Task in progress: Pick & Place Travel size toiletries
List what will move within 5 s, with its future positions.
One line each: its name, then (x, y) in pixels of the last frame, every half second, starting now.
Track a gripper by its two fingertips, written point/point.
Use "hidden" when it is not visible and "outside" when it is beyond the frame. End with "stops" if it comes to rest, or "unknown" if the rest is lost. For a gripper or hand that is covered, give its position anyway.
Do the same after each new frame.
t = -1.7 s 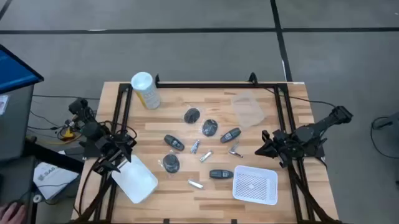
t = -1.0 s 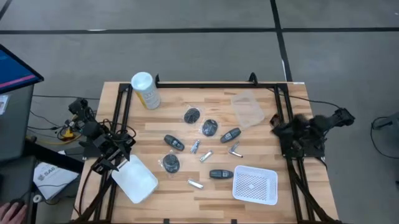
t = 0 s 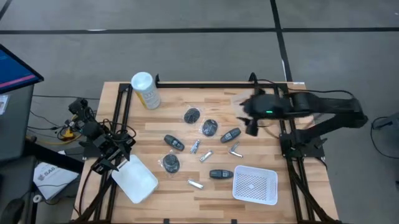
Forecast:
black roll-on deodorant: (231, 135) (231, 135) (231, 135) (231, 135) (232, 134) hidden hidden hidden hidden hidden (259, 187)
robot's right gripper: (236, 118)/(238, 106) (231, 133)/(229, 123) (231, 140)/(229, 131) (228, 141)/(226, 134) (228, 141)/(227, 134) (226, 135)/(226, 128) (241, 160)/(241, 152) (249, 183)/(250, 175) (249, 187)/(251, 179) (252, 187)/(253, 178) (252, 193)/(252, 181)

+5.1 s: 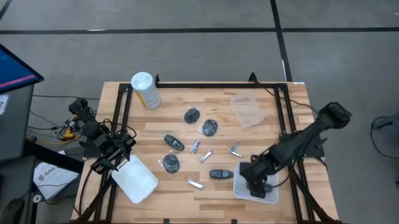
black roll-on deodorant: (221, 174) (221, 174) (221, 174) (221, 174) (221, 174) (221, 174) (220, 173) (217, 163) hidden hidden hidden
robot's right gripper: (250, 190)/(250, 178) (228, 166)/(228, 152) (220, 173)/(219, 160) (215, 181)/(214, 168) (216, 181)/(216, 167) (215, 181)/(215, 169) (215, 177)/(215, 170) (204, 165)/(203, 157) (224, 166)/(224, 157) (247, 182)/(247, 173) (244, 185)/(244, 177)

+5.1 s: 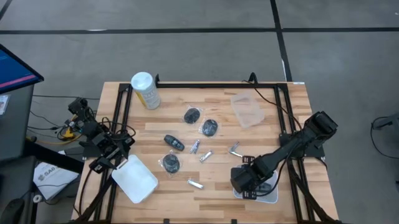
robot's left gripper: (127, 160)/(116, 170) (124, 157)/(114, 167) (122, 152)/(112, 163) (113, 144)/(103, 155) (142, 114)/(143, 125) (138, 103)/(140, 117) (172, 120)/(169, 130) (187, 112)/(188, 118) (184, 122)/(183, 131) (180, 132)/(176, 145) (178, 133)/(174, 145)
robot's right gripper: (244, 186)/(244, 178) (241, 186)/(241, 178) (240, 186)/(241, 176) (240, 184)/(241, 174) (240, 156)/(243, 146) (244, 157)/(245, 146) (247, 162)/(247, 151) (249, 166)/(249, 154) stops

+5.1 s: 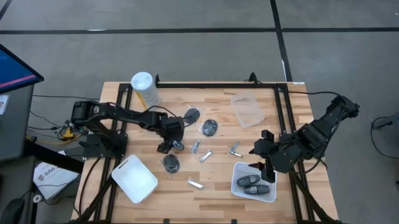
black roll-on deodorant: (174, 142) (174, 142) (176, 140) (181, 131) (182, 119) (180, 106) (180, 106) (182, 111) (183, 111) (183, 110) (199, 104)
robot's left gripper: (177, 134)/(172, 146) (171, 136)/(166, 148) (173, 137)/(170, 144) (177, 130)/(176, 138) (179, 106)/(181, 115) (183, 105)/(184, 114) (183, 103)/(184, 113) (187, 109)/(186, 119) (188, 109)/(188, 119) (188, 109)/(188, 119) (188, 105)/(187, 122)
robot's right gripper: (249, 165)/(250, 154) (249, 165)/(250, 154) (249, 165)/(250, 154) (245, 159)/(247, 147) (219, 132)/(222, 119) (186, 117)/(191, 96) (178, 115)/(182, 95) (179, 114)/(180, 98) (177, 116)/(177, 103) (177, 115)/(177, 106) (186, 110)/(186, 99)

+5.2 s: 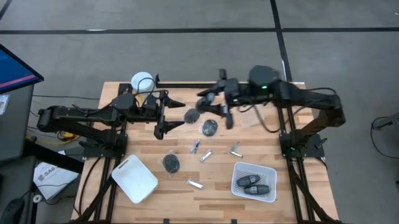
black roll-on deodorant: (248, 180) (248, 180) (248, 180) (248, 180) (248, 180) (253, 181) (257, 181) stops
black roll-on deodorant: (205, 102) (242, 122) hidden (253, 169) (249, 176) (243, 178) (238, 179) stops
robot's left gripper: (185, 104)/(185, 121) (148, 87)/(150, 101) (130, 90)/(132, 100) stops
robot's right gripper: (199, 107)/(198, 96) (239, 130)/(239, 121) (249, 165)/(251, 157) (252, 177)/(255, 170) (251, 181)/(254, 173) (251, 186)/(253, 174) (238, 143)/(238, 131) (236, 144)/(231, 134) (237, 150)/(233, 143) (236, 151)/(234, 146) (235, 148)/(234, 147)

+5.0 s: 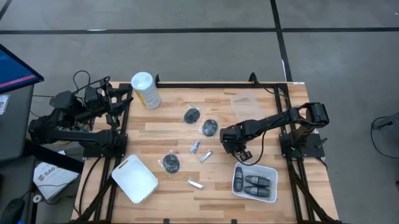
robot's right gripper: (235, 148)/(234, 147) (226, 136)/(225, 135) (236, 100)/(236, 99) (245, 103)/(246, 103) (246, 110)/(248, 109) (238, 105)/(243, 100) (212, 134)/(211, 126) (203, 158)/(198, 149) (207, 161)/(202, 153) (203, 161)/(201, 156) (203, 159)/(202, 158)

